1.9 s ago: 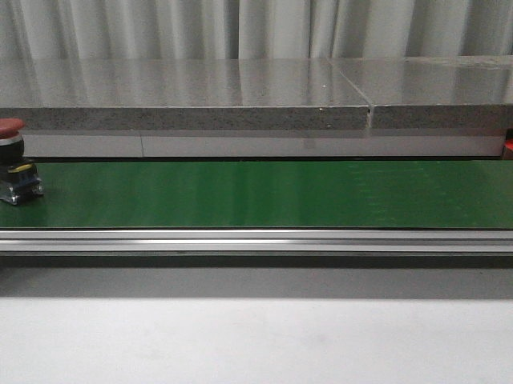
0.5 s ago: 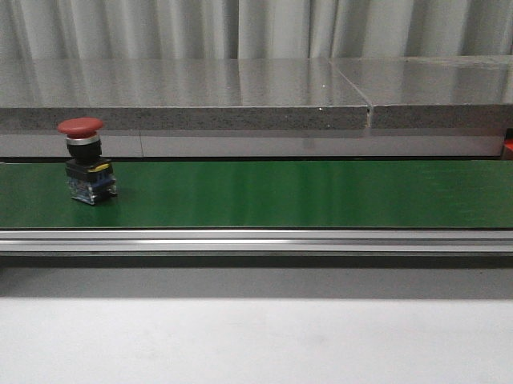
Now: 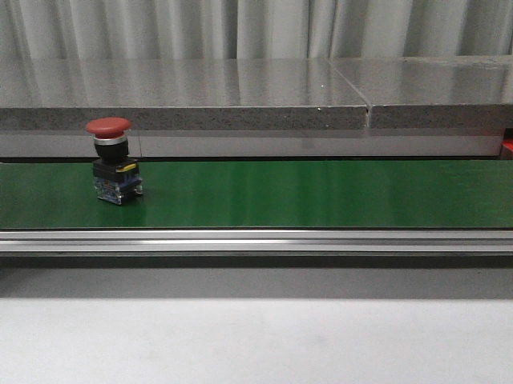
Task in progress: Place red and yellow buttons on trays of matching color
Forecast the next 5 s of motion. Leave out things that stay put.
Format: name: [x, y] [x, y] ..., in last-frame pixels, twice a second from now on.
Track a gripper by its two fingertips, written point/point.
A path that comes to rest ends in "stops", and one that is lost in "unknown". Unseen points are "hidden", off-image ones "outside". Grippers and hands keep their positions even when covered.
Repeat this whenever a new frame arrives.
red push button: [115, 161] [142, 161] [171, 161] [203, 161] [232, 160] [259, 160] [286, 160] [315, 160] [345, 159] [377, 152] [423, 116]
yellow push button: hidden hidden hidden hidden hidden hidden [0, 163] [21, 162] [49, 162] [76, 162] [105, 162]
robot's right gripper: outside outside outside outside outside outside outside outside outside outside [455, 127]/[511, 127]

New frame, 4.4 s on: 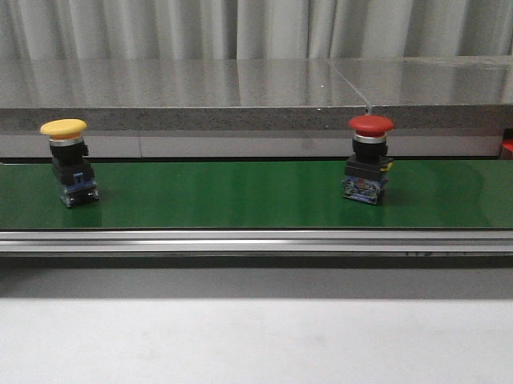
red push button: [369, 159] [415, 123] [461, 87] [506, 51] hidden hidden hidden hidden hidden hidden hidden
yellow push button: [71, 162] [100, 162] [129, 162] [158, 162] [186, 162] [215, 162] [244, 162] [272, 161] [294, 161] [328, 161] [358, 161]
robot's right gripper: outside [479, 110]/outside [419, 150]/[458, 150] [504, 48]/outside outside outside outside outside outside outside [501, 90]/outside

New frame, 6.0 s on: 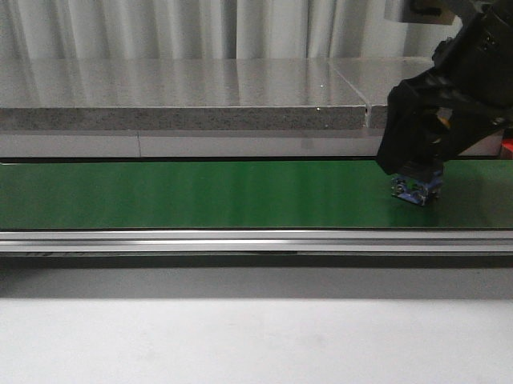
yellow push button: [421, 160] [487, 110] hidden hidden hidden hidden hidden hidden hidden hidden hidden
robot's right gripper: [409, 162]/[455, 156] [438, 137]/[464, 134] outside outside outside outside outside outside outside outside outside

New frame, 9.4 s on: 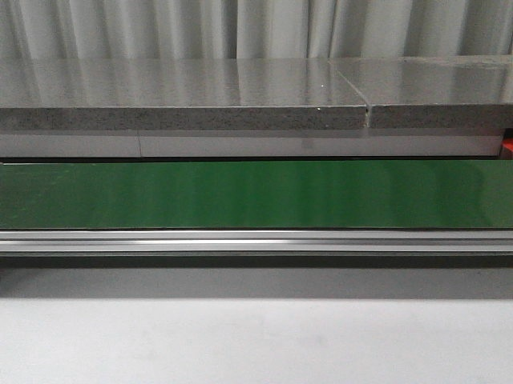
red push button: hidden hidden hidden hidden hidden hidden [0, 163] [15, 163] [43, 162] [73, 162] [104, 162]

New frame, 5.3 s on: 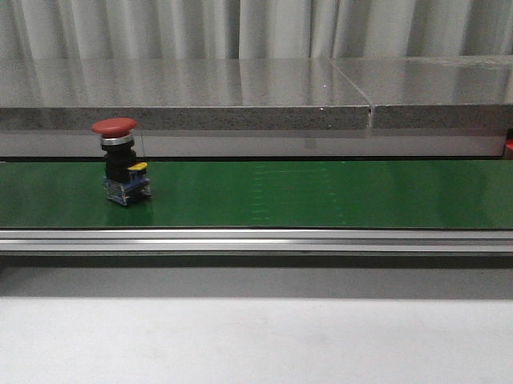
red push button: [122, 162] [149, 162] [176, 162] [205, 162] [234, 162] [263, 161] [292, 161] [320, 161] [350, 161] [382, 160] [412, 160]
yellow push button: hidden hidden hidden hidden [0, 162] [11, 161] [25, 161] [51, 160] [79, 160] [108, 160] [136, 160]
robot's right gripper: outside outside outside outside outside outside outside outside outside outside [465, 124]/outside

